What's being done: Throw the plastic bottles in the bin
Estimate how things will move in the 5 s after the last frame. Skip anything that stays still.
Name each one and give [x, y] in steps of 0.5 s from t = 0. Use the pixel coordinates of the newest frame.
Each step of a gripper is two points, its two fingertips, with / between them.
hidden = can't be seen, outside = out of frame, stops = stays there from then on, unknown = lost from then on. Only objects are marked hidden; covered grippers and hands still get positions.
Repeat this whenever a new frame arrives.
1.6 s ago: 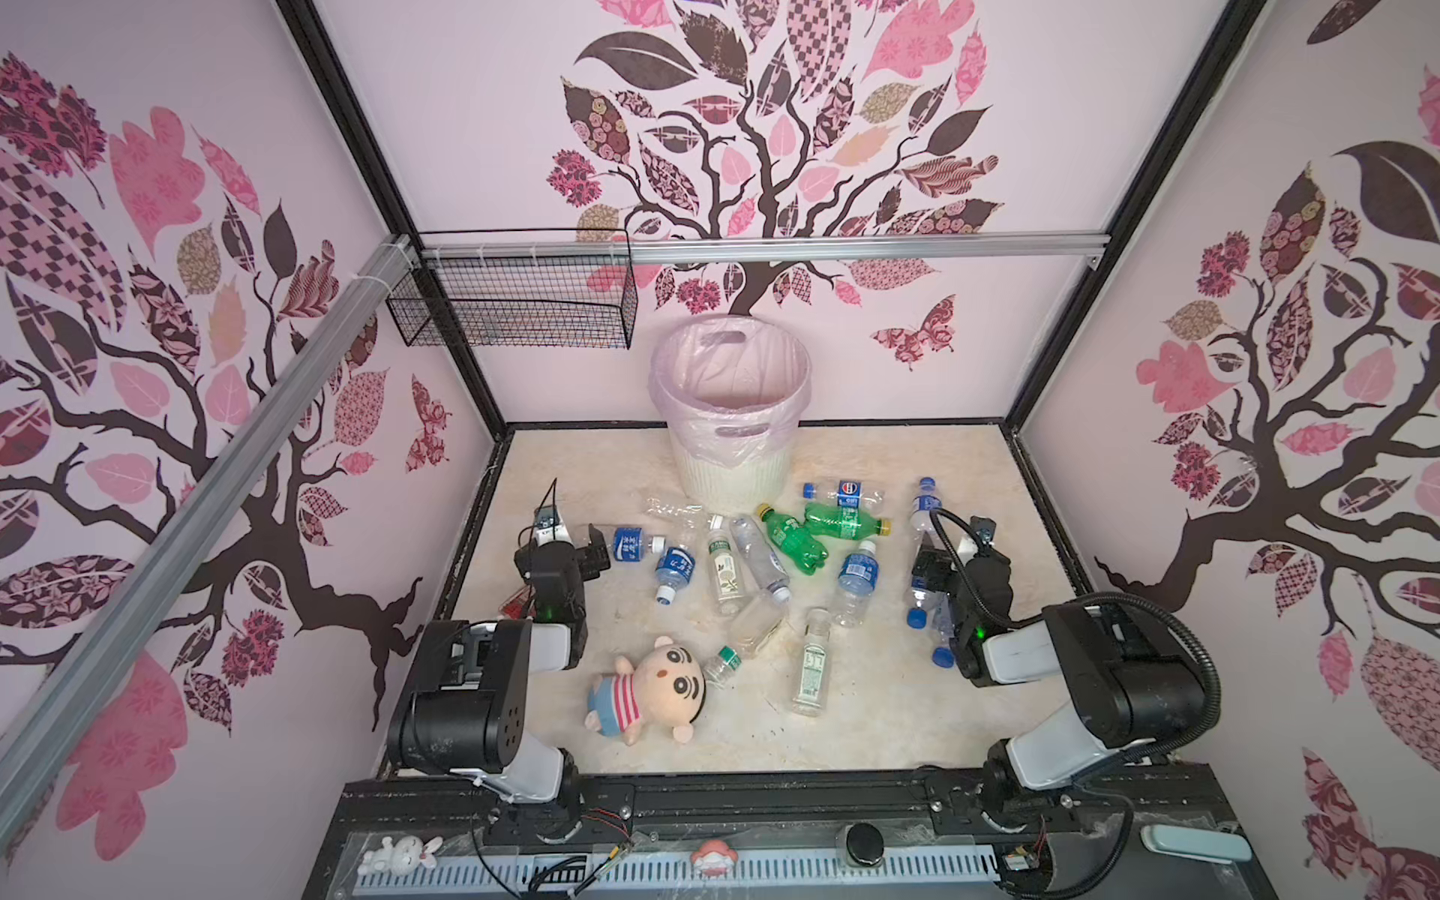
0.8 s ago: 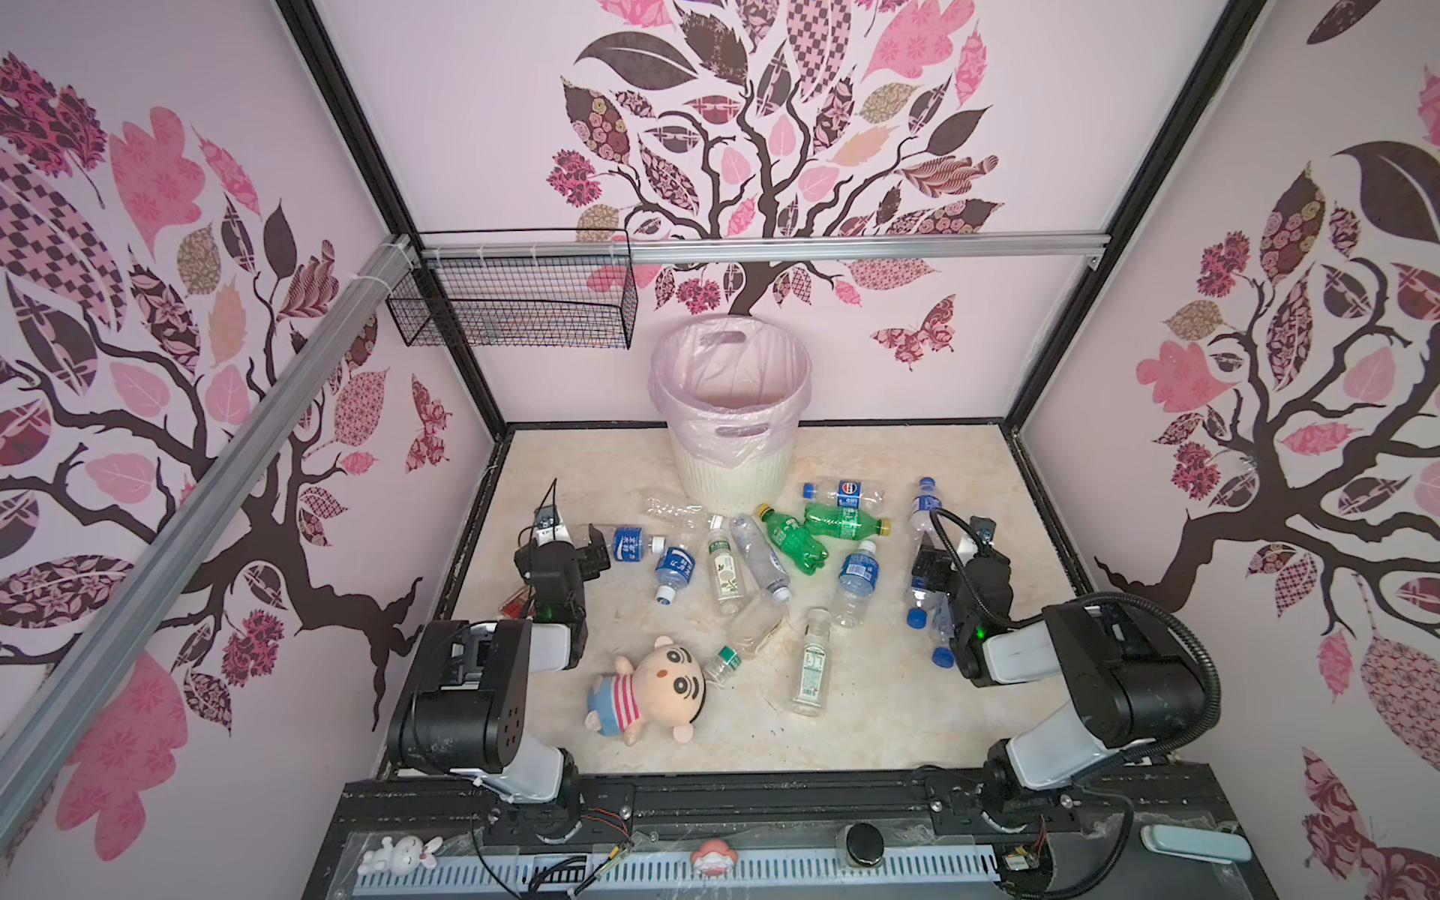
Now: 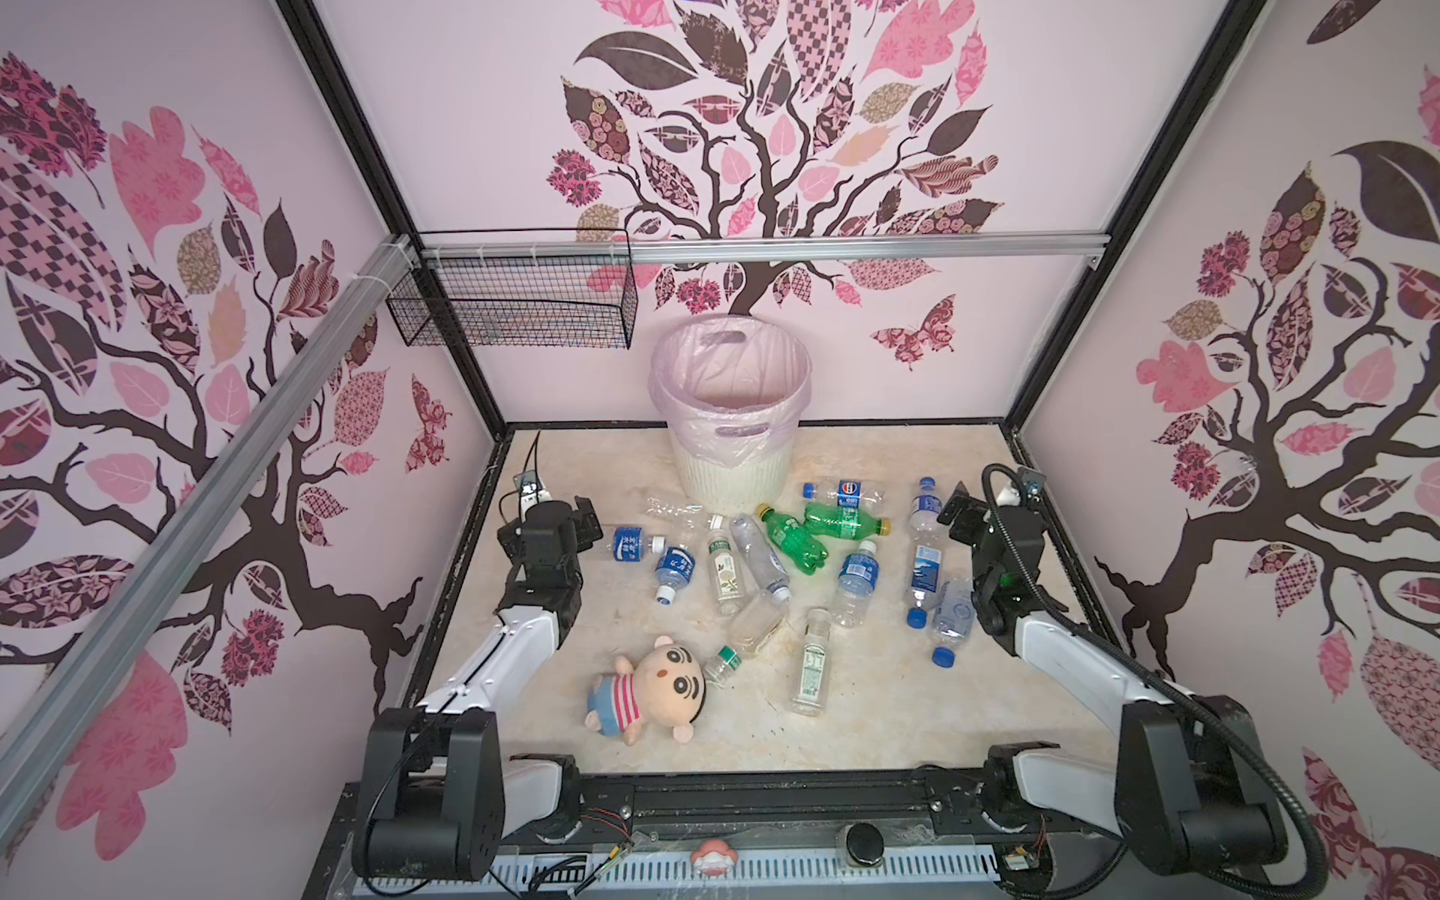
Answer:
small clear bottle with blue cap and label: [927, 506] [927, 506] [927, 506] [927, 506] [927, 506] [927, 505] [925, 502] [924, 469] [906, 393] [874, 313] [824, 291]
robot's left gripper: [523, 520]/[579, 501] [577, 489]/[637, 468] [643, 505]/[699, 477] [681, 481]/[738, 454] [698, 474]/[756, 448] [710, 480]/[767, 455] [727, 476]/[784, 451] [760, 484]/[814, 461] [773, 469]/[829, 449] [739, 410]/[799, 391] [664, 345]/[733, 329]
robot's right gripper: [959, 487]/[1016, 508] [956, 427]/[1005, 461] [924, 481]/[975, 508] [911, 500]/[959, 518] [908, 505]/[947, 519] [908, 514]/[937, 525] [907, 513]/[931, 523] [912, 472]/[935, 484] [878, 405]/[900, 415] [850, 318]/[870, 322] [855, 173]/[879, 169]

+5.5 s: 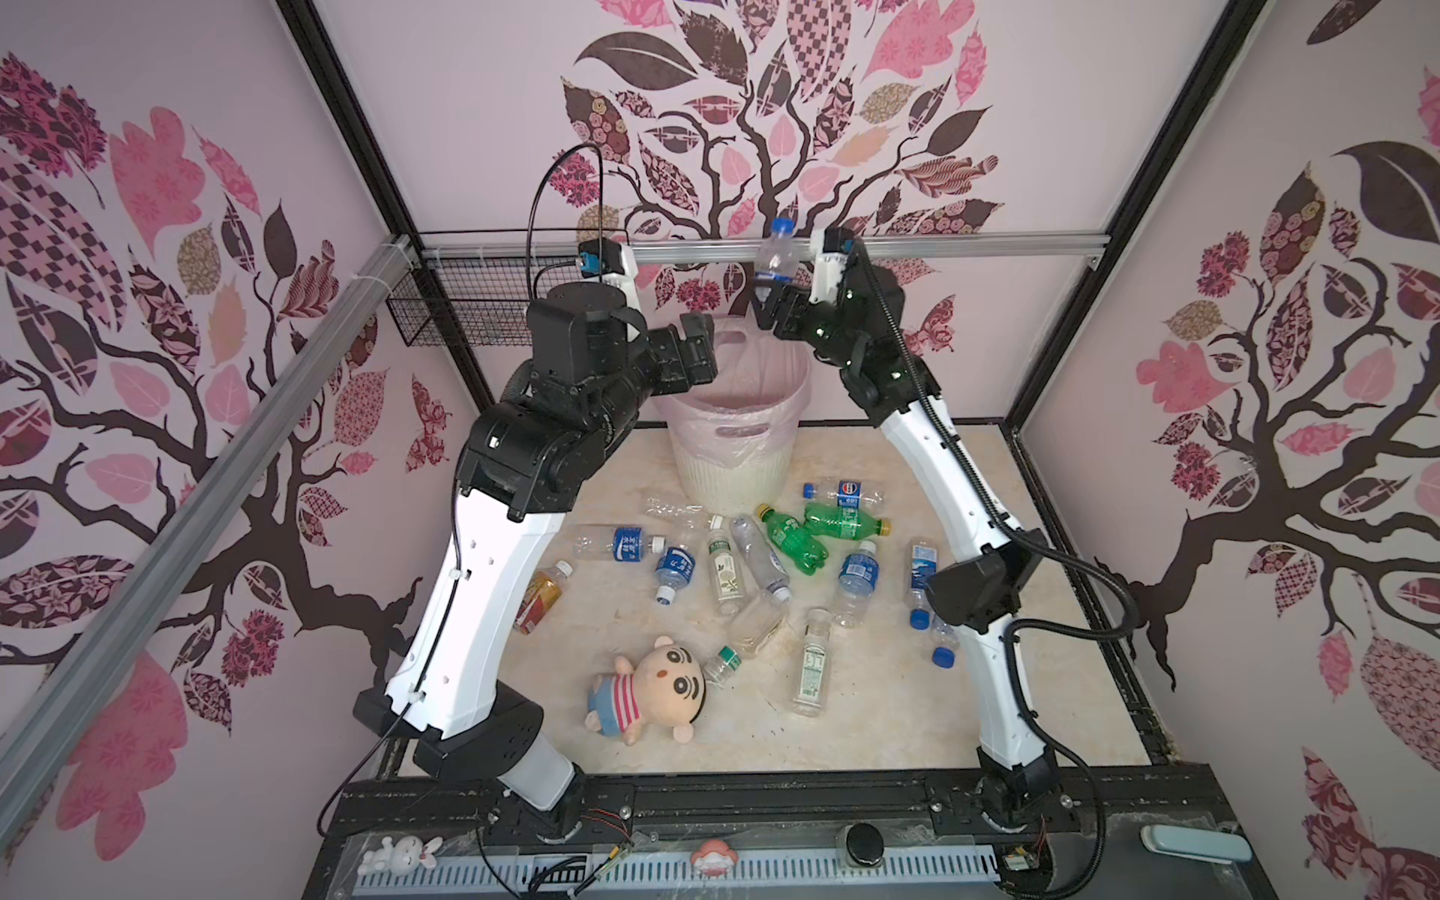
robot's left gripper: [636, 332]/[709, 321] [628, 350]/[701, 339] [603, 408]/[672, 388] [536, 507]/[594, 469] [499, 563]/[554, 525] [483, 598]/[537, 563] [508, 603]/[560, 574] [524, 602]/[574, 571] [554, 602]/[605, 575] [561, 597]/[612, 568] [543, 562]/[578, 517]
robot's right gripper: [748, 279]/[781, 284] [737, 310]/[781, 317] [751, 323]/[800, 330] [740, 428]/[794, 421] [727, 518]/[779, 499] [704, 566]/[753, 539] [705, 577]/[753, 550] [704, 581]/[751, 551] [706, 580]/[753, 548] [707, 578]/[755, 547] [714, 590]/[762, 560]

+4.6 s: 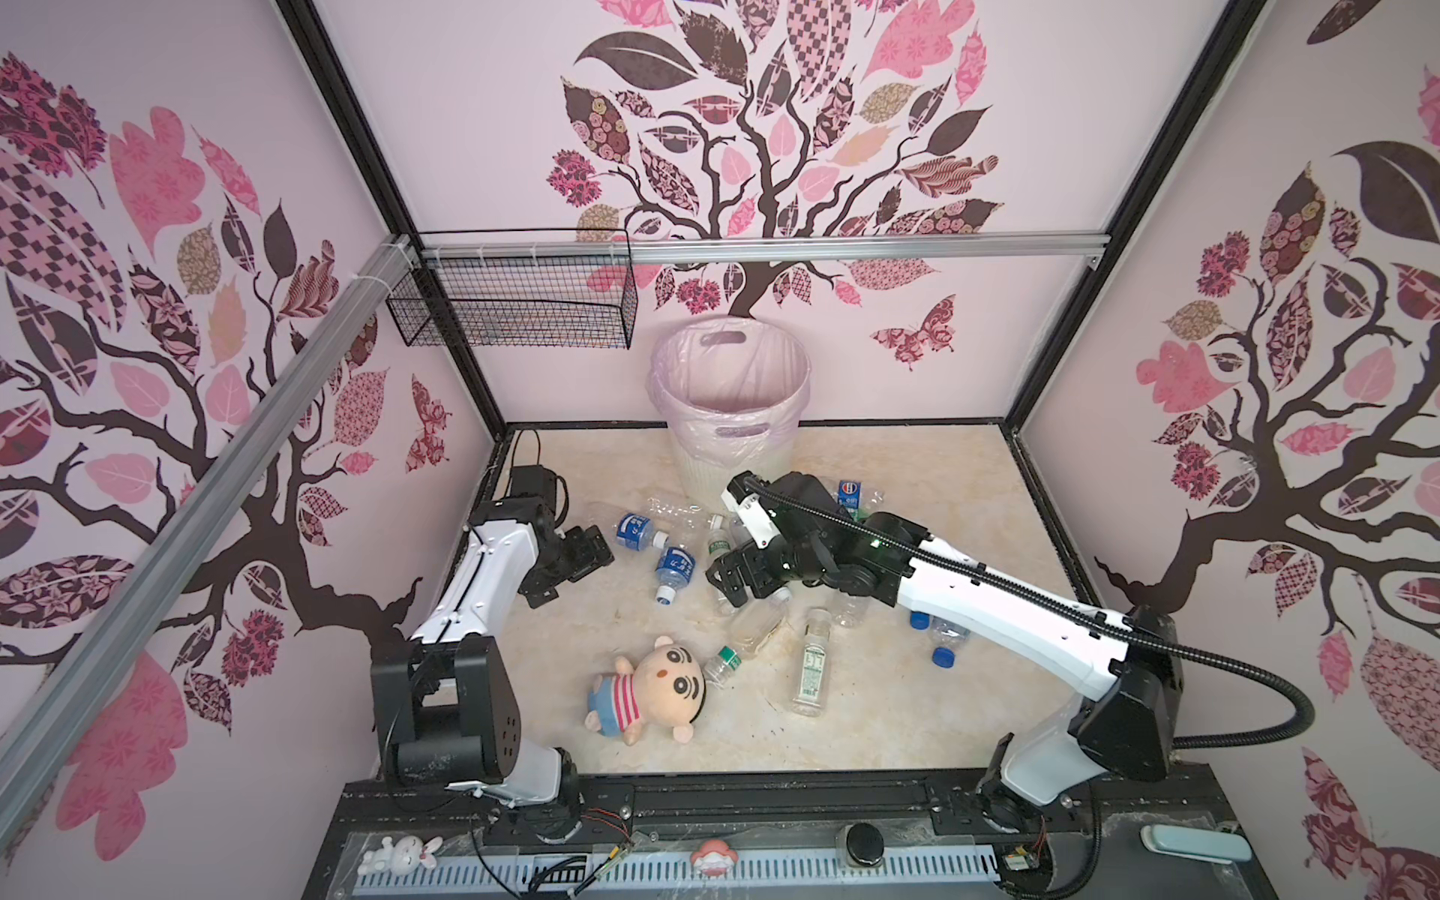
orange drink bottle with red label: hidden hidden [550, 553] [549, 557] [547, 565] [552, 573] [597, 550] [660, 497] [691, 466] [694, 461] [718, 425]
robot's left gripper: [558, 592]/[608, 562] [543, 555]/[574, 509] [542, 563]/[564, 516] [529, 574]/[549, 535] [531, 574]/[546, 549] [538, 585]/[555, 559] [579, 557]/[599, 532] [653, 500]/[674, 475] [685, 466]/[703, 437] [690, 467]/[707, 437] [665, 451]/[688, 394]
robot's right gripper: [707, 578]/[755, 548] [715, 590]/[762, 559] [717, 581]/[764, 548] [727, 568]/[775, 538] [728, 567]/[777, 537] [729, 565]/[778, 536] [721, 557]/[771, 534] [713, 511]/[760, 498] [687, 493]/[729, 484] [684, 480]/[714, 474] [691, 470]/[718, 466]

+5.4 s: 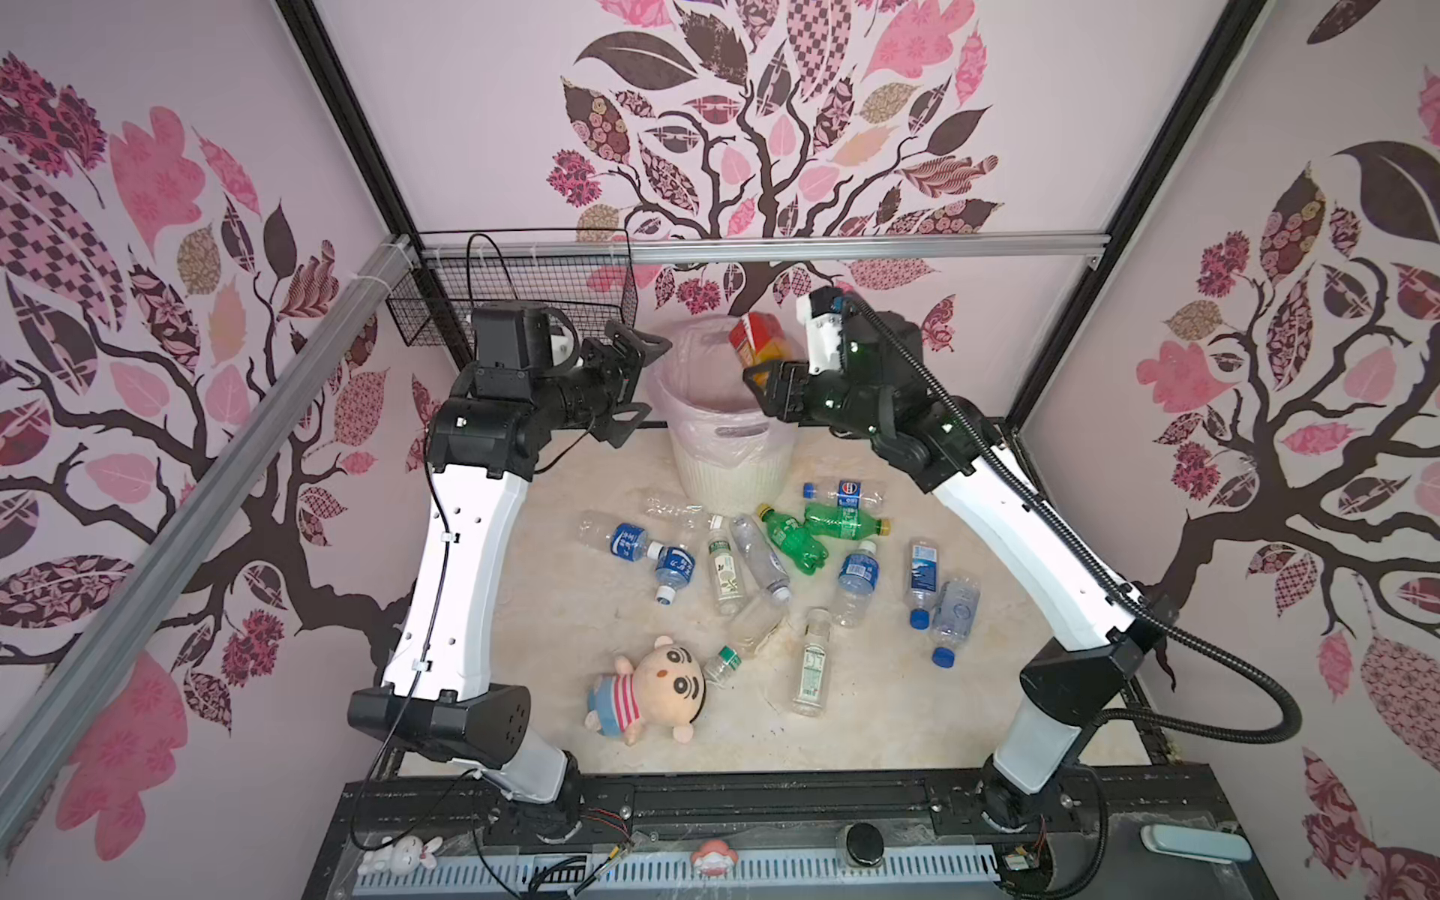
orange drink bottle with red label: [765, 358] [832, 223] [754, 362] hidden hidden hidden hidden hidden hidden hidden hidden
clear bottle with pale label and blue cap: [954, 619] [954, 619] [954, 619] [954, 619] [954, 619] [954, 619] [954, 619] [954, 619] [955, 621] [956, 621] [946, 588]
robot's left gripper: [648, 405]/[668, 344] [648, 395]/[673, 338] [642, 412]/[669, 357] [662, 435]/[695, 383] [696, 472]/[739, 431] [774, 530]/[831, 512] [770, 566]/[828, 563] [773, 574]/[830, 576] stops
robot's right gripper: [743, 375]/[775, 375] [799, 245]/[841, 246] [732, 340]/[786, 342] [748, 329]/[806, 333] [821, 402]/[884, 409] [940, 517]/[1001, 548] [940, 588]/[1000, 620] [934, 600]/[988, 630] [941, 604]/[982, 628] [943, 615]/[976, 633] [946, 616]/[973, 631]

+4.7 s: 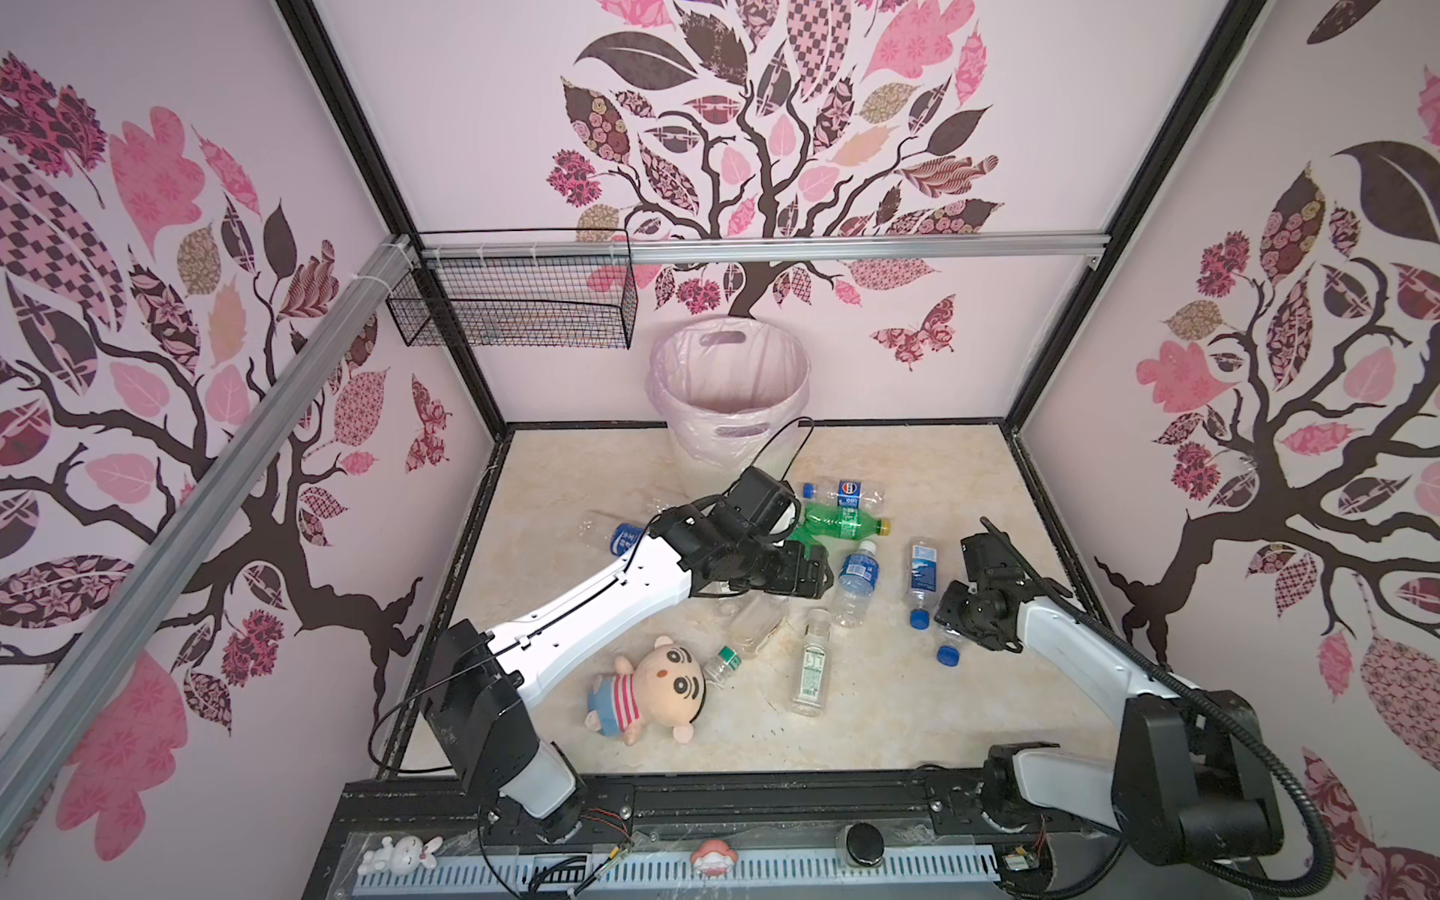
clear bottle with pale label and blue cap: [956, 619] [938, 568] [920, 517] [902, 466] [880, 449] [861, 436] [857, 436] [849, 436] [799, 391] [743, 297] [722, 250]
robot's left gripper: [775, 578]/[832, 582] [781, 563]/[838, 567] [769, 505]/[826, 496] [790, 498]/[841, 482] [821, 509]/[866, 496] [832, 500]/[864, 488] [847, 492]/[863, 486] [844, 492]/[860, 487] [801, 472]/[817, 466] [739, 345]/[759, 339] [705, 271]/[728, 266]
robot's right gripper: [944, 613]/[972, 629] [950, 602]/[977, 617] [938, 515]/[962, 530] [896, 462]/[915, 480] [867, 434]/[883, 453] [854, 434]/[870, 453] [849, 433]/[865, 452] [846, 432]/[865, 454] [841, 410]/[875, 447] [850, 374]/[888, 402] [841, 364]/[886, 378]

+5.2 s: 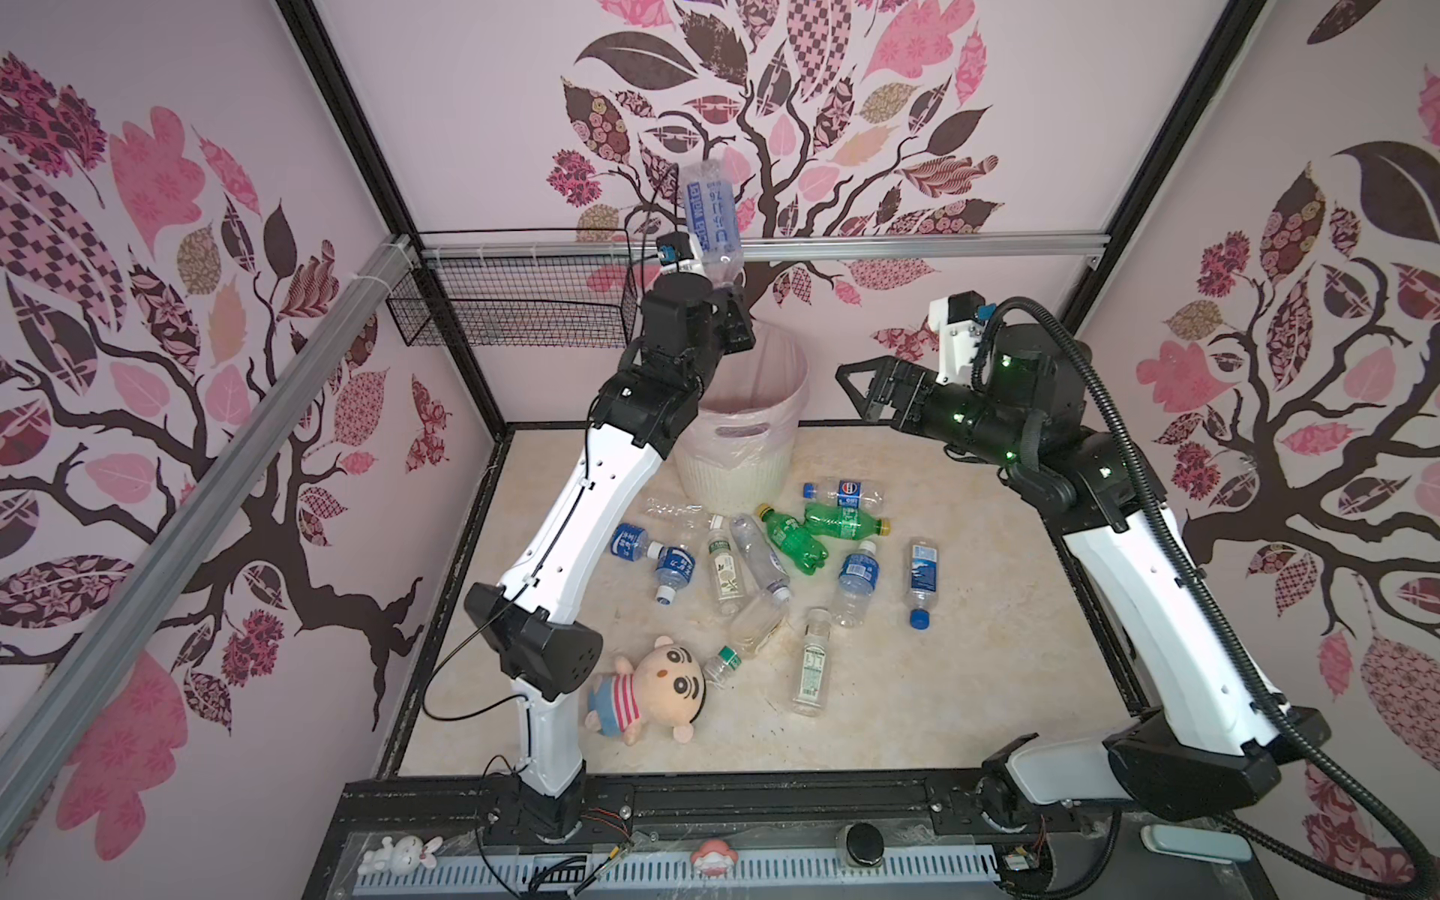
clear bottle with pale label and blue cap: [713, 232] hidden [747, 423] [747, 423] hidden [747, 423] stops
clear bottle with blue label and white cap: [619, 538] [619, 538] [619, 538] [619, 538] [619, 538] [619, 538] [618, 540] [616, 542] [616, 537] [643, 526] [675, 520]
robot's left gripper: [716, 296]/[737, 291] [707, 345]/[764, 330] [671, 363]/[734, 351] [559, 457]/[615, 426] [553, 543]/[591, 499] [580, 560]/[607, 516] [587, 559]/[609, 521] [590, 550]/[606, 525] [593, 541]/[610, 519] [625, 519]/[644, 497] [667, 509]/[685, 487]
robot's right gripper: [837, 373]/[883, 387] [833, 382]/[880, 395] [824, 403]/[871, 418] [776, 433]/[828, 437] [706, 499]/[764, 481] [701, 523]/[759, 498] [694, 536]/[747, 506] [686, 538]/[738, 507] [696, 537]/[751, 511] [704, 538]/[759, 515] [714, 544]/[763, 528]

